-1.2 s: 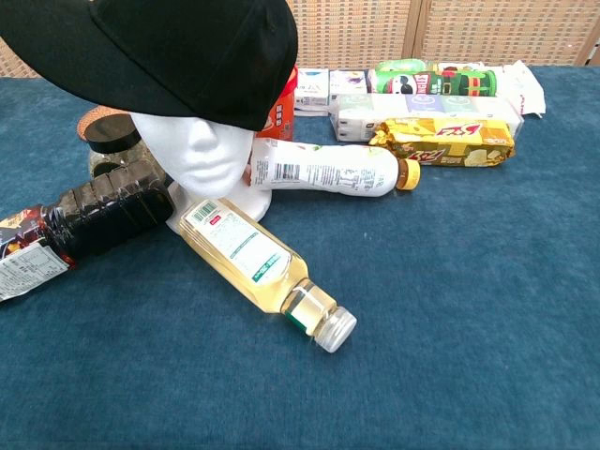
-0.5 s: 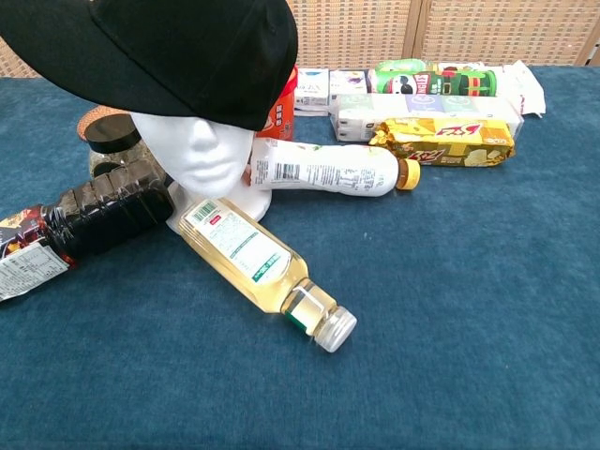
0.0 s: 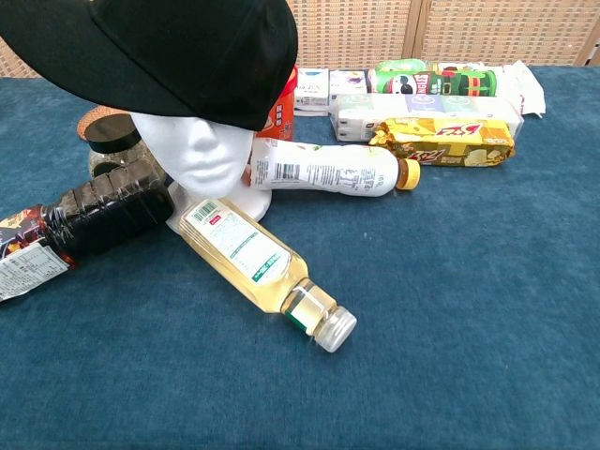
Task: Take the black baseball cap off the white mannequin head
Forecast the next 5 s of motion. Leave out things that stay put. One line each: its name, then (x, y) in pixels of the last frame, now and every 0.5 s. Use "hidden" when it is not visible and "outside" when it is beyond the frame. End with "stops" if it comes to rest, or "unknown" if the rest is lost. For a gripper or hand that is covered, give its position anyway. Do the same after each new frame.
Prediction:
black baseball cap: (167, 45) (167, 45) (170, 42) (219, 25) (267, 9) hidden hidden (88, 18) (93, 47) (88, 79) (73, 94)

